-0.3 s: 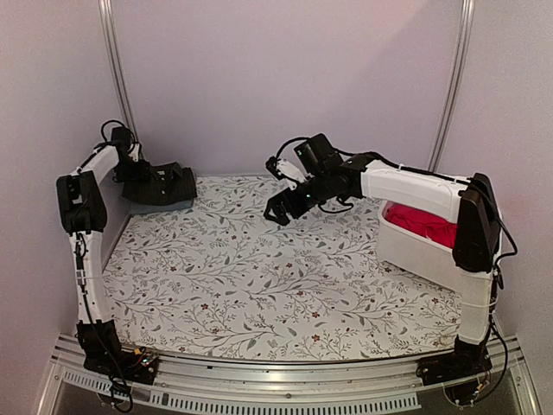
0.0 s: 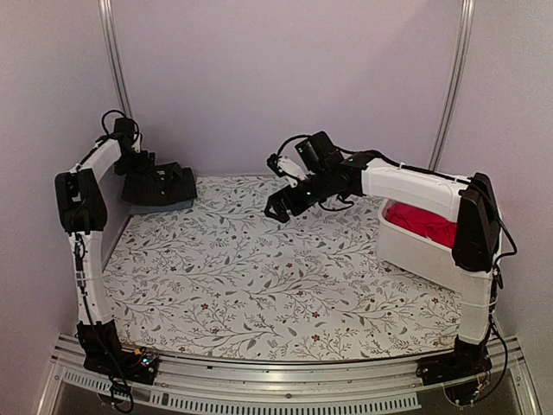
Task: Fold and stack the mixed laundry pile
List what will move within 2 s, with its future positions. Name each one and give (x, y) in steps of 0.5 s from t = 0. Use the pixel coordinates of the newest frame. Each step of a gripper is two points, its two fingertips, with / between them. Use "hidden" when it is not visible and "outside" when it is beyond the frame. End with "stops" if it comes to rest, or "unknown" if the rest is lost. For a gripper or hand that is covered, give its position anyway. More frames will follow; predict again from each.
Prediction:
robot's left gripper: (127, 169)/(152, 168) (134, 176)/(159, 167) (138, 197)/(159, 188) (151, 190)/(169, 185) (134, 142)/(156, 134)
robot's right gripper: (266, 213)/(290, 198) (274, 228)/(298, 212) (274, 223)/(299, 210) (271, 220)/(297, 208) (282, 210)/(308, 199)

